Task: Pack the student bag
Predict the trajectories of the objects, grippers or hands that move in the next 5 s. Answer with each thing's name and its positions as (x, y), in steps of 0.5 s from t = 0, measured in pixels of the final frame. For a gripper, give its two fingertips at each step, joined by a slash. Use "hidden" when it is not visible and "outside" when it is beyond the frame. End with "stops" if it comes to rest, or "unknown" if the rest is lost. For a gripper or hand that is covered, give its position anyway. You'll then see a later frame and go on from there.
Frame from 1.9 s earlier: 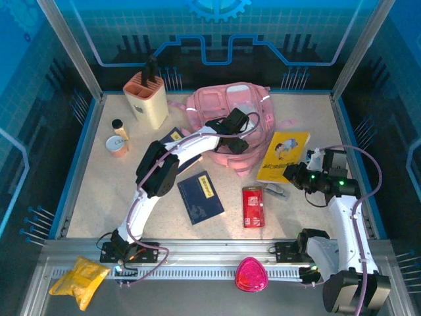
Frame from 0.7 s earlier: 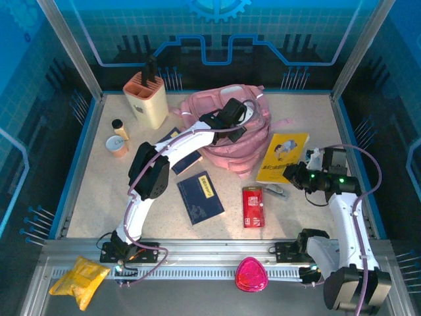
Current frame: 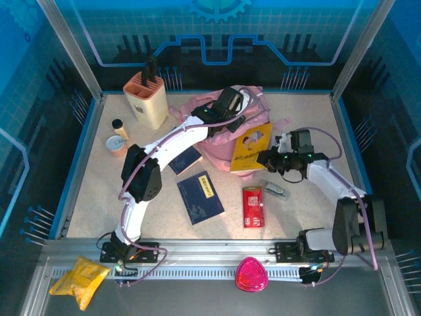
yellow picture book: (251, 149) (238, 134) (233, 131) (230, 131) (229, 132) (230, 130) (231, 126) (231, 126) hidden hidden hidden
robot's left gripper: (235, 114)/(235, 115) (237, 115)/(237, 116) (235, 115)/(236, 115) (234, 113)/(234, 114) (234, 113)/(234, 113) (235, 115)/(236, 115) (235, 116)/(236, 116) (236, 122)/(236, 123) (232, 134)/(242, 141) (193, 173)/(209, 174) (174, 194)/(190, 190)
robot's right gripper: (255, 161)/(256, 162) (242, 143)/(243, 144) (238, 140)/(240, 142) (233, 141)/(237, 144) (239, 147)/(249, 151) (233, 157)/(235, 158) (252, 139)/(252, 139) (255, 142)/(263, 145) (252, 155)/(270, 158) (237, 181)/(254, 180) (228, 193)/(240, 191)

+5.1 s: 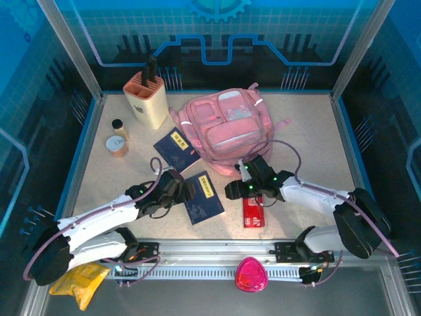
robot's left gripper: (174, 195)/(190, 190) (174, 201)/(188, 196) (176, 202)/(188, 197) (178, 203)/(189, 199) (179, 203)/(187, 200) (179, 203)/(187, 200) (180, 202)/(187, 200) (180, 202)/(188, 199) (181, 202)/(188, 199) (181, 202)/(189, 199) (180, 199)/(192, 195)
robot's right gripper: (227, 193)/(238, 191) (220, 199)/(229, 197) (211, 206)/(219, 203) (213, 205)/(222, 203) (208, 206)/(217, 204) (207, 205)/(218, 203) (207, 205)/(218, 203) (204, 204)/(214, 203) (204, 200)/(212, 199) (208, 202)/(210, 202) (208, 199)/(208, 199)

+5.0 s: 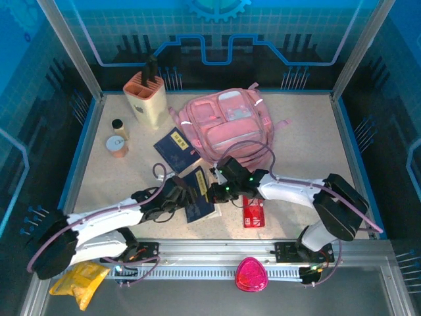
dark blue book: (197, 195) (203, 174) (207, 161) (208, 158) (210, 155) (216, 144) (217, 142) (215, 144) (238, 148) (261, 151) (274, 154)
robot's left gripper: (179, 199)/(192, 194) (169, 188)/(183, 180) (183, 185)/(195, 177) (195, 174)/(199, 171) (199, 167)/(200, 167) (210, 157)/(210, 157) (207, 156)/(207, 156) (206, 159)/(207, 159) (201, 160)/(209, 160) (218, 149)/(232, 156) (235, 143)/(247, 155)
robot's right gripper: (208, 199)/(208, 199) (213, 181)/(213, 181) (218, 166)/(218, 166) (218, 164)/(218, 164) (219, 165)/(224, 167) (221, 164)/(232, 171) (221, 157)/(227, 164) (224, 160)/(225, 162) (239, 162)/(240, 162) (267, 168)/(268, 168) (278, 168)/(278, 169)

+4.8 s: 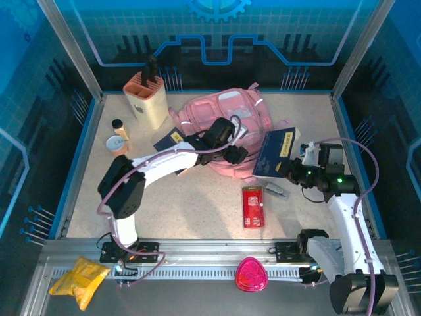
dark blue book: (274, 153) (274, 155) (276, 155) (277, 156) (278, 157) (278, 157) (275, 159) (255, 150) (235, 140) (234, 136) (232, 134)
robot's left gripper: (230, 142)/(243, 153) (238, 149)/(248, 160) (244, 158)/(250, 165) (244, 159)/(246, 161) (242, 159)/(244, 161) (238, 157)/(238, 158) (238, 146)/(238, 147) (235, 127)/(236, 127) stops
robot's right gripper: (278, 168)/(278, 169) (277, 169)/(278, 170) (279, 169)/(280, 169) (281, 170)/(282, 171) (281, 172)/(282, 172) (281, 172)/(282, 172) (281, 173)/(281, 174) (249, 171)/(250, 172) (239, 147)/(240, 148) (248, 149)/(254, 153) (243, 154)/(243, 154)

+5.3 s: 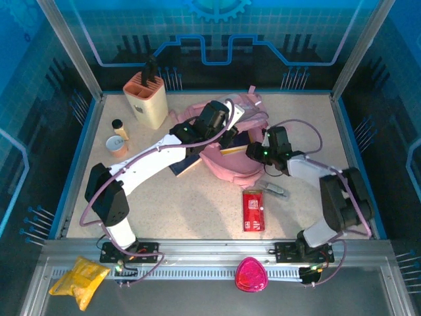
dark blue book: (178, 152) (178, 152) (178, 152) (176, 154) (171, 164) (166, 178) (166, 178) (170, 181) (177, 186) stops
robot's left gripper: (233, 127)/(233, 127) (206, 133)/(220, 139) (172, 154)/(188, 152) (174, 163)/(186, 161) (167, 180)/(178, 178) (152, 189)/(166, 185) (148, 187)/(160, 179) (153, 191)/(161, 185) (163, 196)/(173, 191) (165, 197)/(172, 193) (165, 197)/(171, 194)
robot's right gripper: (248, 151)/(251, 152) (255, 158)/(267, 159) (233, 178)/(248, 175) (232, 179)/(248, 177) (227, 182)/(246, 178) (205, 200)/(222, 193) (184, 190)/(198, 184) (178, 193)/(189, 187) (193, 210)/(204, 204) (191, 200)/(201, 196) (188, 199)/(198, 196)

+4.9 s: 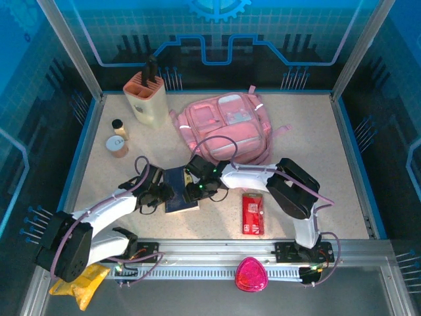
dark blue book: (180, 188) (180, 188) (179, 188) (179, 183) (178, 168) (180, 160) (189, 152) (200, 149) (204, 149) (227, 149) (270, 149)
robot's left gripper: (165, 197)/(171, 194) (165, 197)/(171, 194) (165, 197)/(171, 194) (161, 195)/(172, 189) (159, 181)/(171, 172) (170, 169)/(171, 168) (178, 157)/(179, 156) (189, 155)/(190, 155) (193, 160)/(194, 159) (189, 160)/(200, 160) (213, 157)/(224, 162)
robot's right gripper: (188, 199)/(198, 196) (185, 194)/(193, 191) (190, 194)/(194, 193) (192, 192)/(192, 192) (191, 174)/(191, 174) (196, 172)/(197, 172) (198, 168)/(210, 173) (209, 160)/(213, 163) (213, 166)/(214, 167) (235, 167)/(236, 168) (273, 165)/(274, 165)

